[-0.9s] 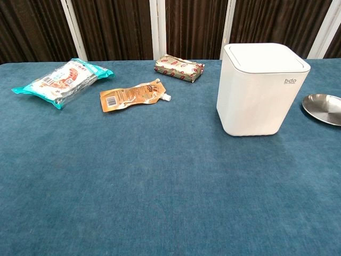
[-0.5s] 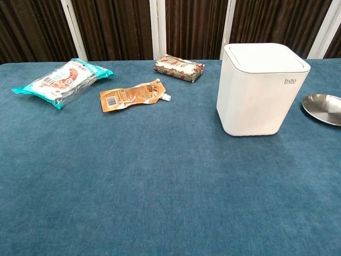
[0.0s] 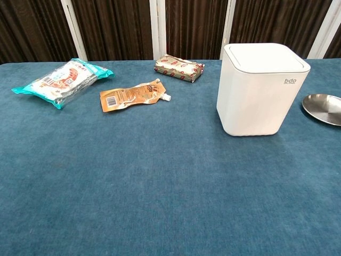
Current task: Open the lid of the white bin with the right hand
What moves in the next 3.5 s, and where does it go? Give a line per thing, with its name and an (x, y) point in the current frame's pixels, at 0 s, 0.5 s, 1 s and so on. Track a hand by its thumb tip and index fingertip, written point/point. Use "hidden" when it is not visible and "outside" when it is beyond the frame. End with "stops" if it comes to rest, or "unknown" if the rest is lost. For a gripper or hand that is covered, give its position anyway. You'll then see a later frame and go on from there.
white bin lid: (265, 58) (265, 58) (265, 58) (265, 58) (266, 58) (269, 47) (263, 32) (261, 29)
right robot hand: outside outside outside (314, 65)/(280, 53) (307, 75)/(274, 63) (311, 60)/(282, 40) outside outside

